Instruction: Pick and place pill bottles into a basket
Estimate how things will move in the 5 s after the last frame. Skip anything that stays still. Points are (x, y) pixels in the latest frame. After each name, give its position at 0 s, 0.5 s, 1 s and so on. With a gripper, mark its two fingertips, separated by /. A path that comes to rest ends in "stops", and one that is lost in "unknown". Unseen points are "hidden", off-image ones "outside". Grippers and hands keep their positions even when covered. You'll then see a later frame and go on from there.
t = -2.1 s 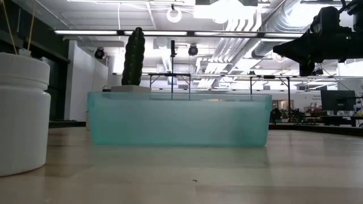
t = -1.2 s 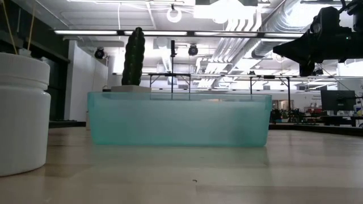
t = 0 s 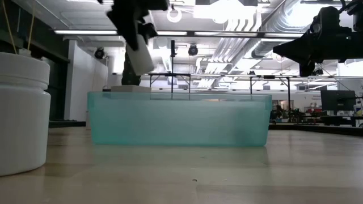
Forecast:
small white pill bottle: (140, 54) (143, 92) (142, 105) (139, 106) hidden hidden hidden hidden hidden hidden hidden
robot's left gripper: (144, 59)/(135, 52) (145, 95)/(136, 91) (145, 106)/(133, 104) (142, 106)/(126, 103) (145, 106)/(126, 104) (162, 81)/(144, 78) (153, 66)/(154, 58) (114, 69)/(117, 66) (94, 84)/(101, 85) (88, 98)/(101, 97) (89, 110)/(100, 113)
robot's right gripper: (273, 50)/(273, 50) (273, 50)/(273, 50) (273, 53)/(273, 53) (273, 54)/(273, 54) (273, 54)/(273, 54) (273, 54)/(273, 54) (273, 54)/(273, 54) (273, 56)/(273, 56) stops

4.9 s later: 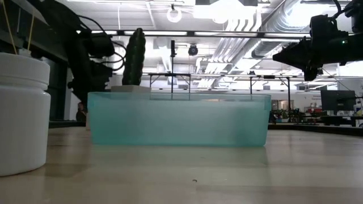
white pill bottle: (94, 117) (94, 117) (92, 117) (91, 117) (96, 108) (109, 85) (133, 45) (136, 61) hidden hidden hidden
robot's left gripper: (89, 108)/(100, 110) (89, 115)/(99, 116) (91, 115)/(99, 116) (90, 116)/(96, 117) (84, 112)/(90, 111) (100, 89)/(104, 86) (130, 49)/(133, 40) (134, 65)/(134, 56) (132, 99)/(130, 97) (130, 107)/(127, 108) (130, 85)/(125, 84)

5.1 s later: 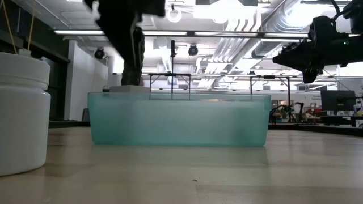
wide white pill bottle: (12, 114) (12, 114) (12, 114) (11, 112) (10, 109) (7, 123) (3, 137) (1, 135) hidden hidden hidden
robot's left gripper: (136, 73)/(131, 68) (117, 4)/outside outside (65, 29)/outside (67, 77)/outside (12, 82)/outside outside outside outside outside outside

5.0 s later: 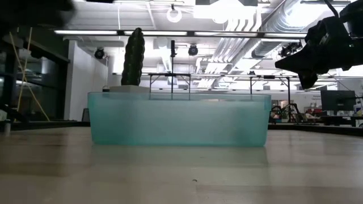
wide white pill bottle: hidden (0, 133) (0, 132) (20, 123) (94, 87) (186, 57) (197, 74) (184, 96) hidden hidden hidden
robot's left gripper: outside outside/(22, 112) outside/(9, 178) outside/(9, 175) (97, 93)/(134, 79) (190, 75)/(209, 64) (193, 80)/(211, 73) (182, 90)/(199, 87) (172, 98)/(189, 95) (171, 98)/(190, 96) (171, 100)/(191, 98)

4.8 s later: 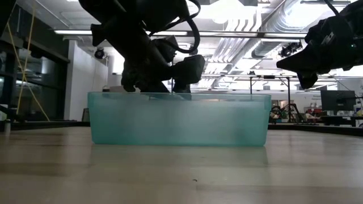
robot's left gripper: (171, 99)/(191, 97) (179, 90)/(199, 87) (206, 48)/(224, 41) (187, 53)/(202, 47) (169, 75)/(183, 72) (165, 92)/(179, 93) (168, 100)/(181, 103) (165, 106)/(178, 110) (164, 113)/(177, 116) (163, 113)/(176, 117) (164, 115)/(174, 117)

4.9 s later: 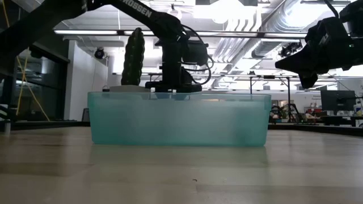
white pill bottle: hidden hidden (201, 68) (200, 72) (197, 105) (193, 117) stops
robot's left gripper: (164, 114)/(174, 117) (165, 112)/(174, 114) (187, 76)/(196, 73) (190, 65)/(198, 60) (188, 98)/(195, 96) (185, 107)/(193, 106) (213, 72)/(222, 66) (274, 21)/(277, 17) (244, 6)/(245, 4) (149, 30)/(149, 29) (102, 32)/(101, 31)

